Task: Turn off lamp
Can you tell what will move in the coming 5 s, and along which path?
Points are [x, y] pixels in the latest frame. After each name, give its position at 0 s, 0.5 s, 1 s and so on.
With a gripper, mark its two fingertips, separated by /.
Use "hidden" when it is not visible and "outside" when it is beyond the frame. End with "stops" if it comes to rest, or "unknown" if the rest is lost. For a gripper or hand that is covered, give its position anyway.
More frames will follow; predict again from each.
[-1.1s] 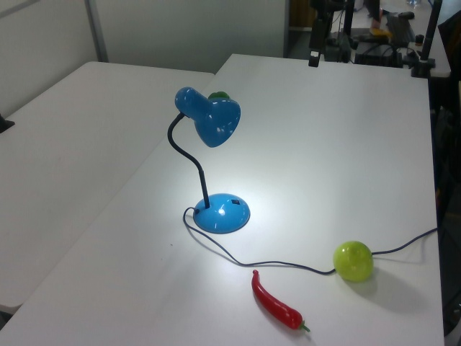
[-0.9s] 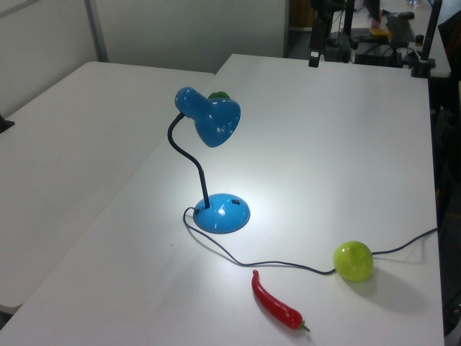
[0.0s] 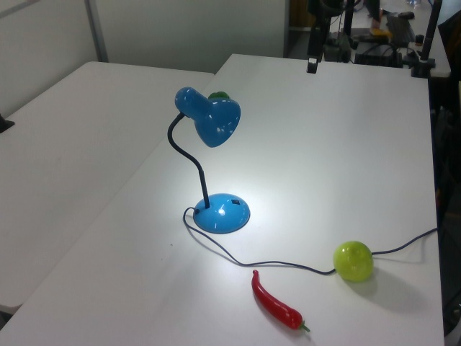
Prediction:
gripper: [317, 62]/[311, 73] [313, 74]/[313, 75] [308, 85]/[308, 86] [290, 119]/[290, 119] [274, 146]/[274, 146] [257, 166]/[257, 166] [247, 180]/[247, 180] [241, 189]/[241, 189] [238, 196]/[238, 196] [235, 197]/[235, 197] [235, 200]/[235, 200]

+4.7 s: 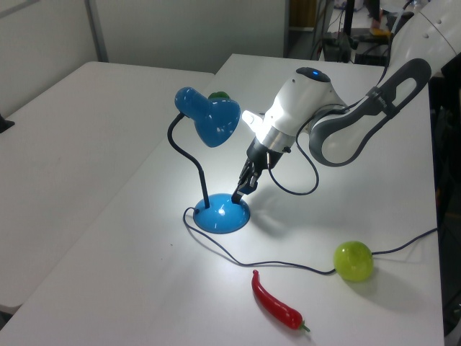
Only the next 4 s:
gripper: [235, 199]/[235, 200] [235, 201]/[235, 201] [235, 201]/[235, 201] [240, 202]/[240, 202] [249, 195]/[249, 195] [289, 168]/[289, 174] [326, 110]/[325, 127] [347, 59]/[339, 73] [336, 47]/[329, 59]

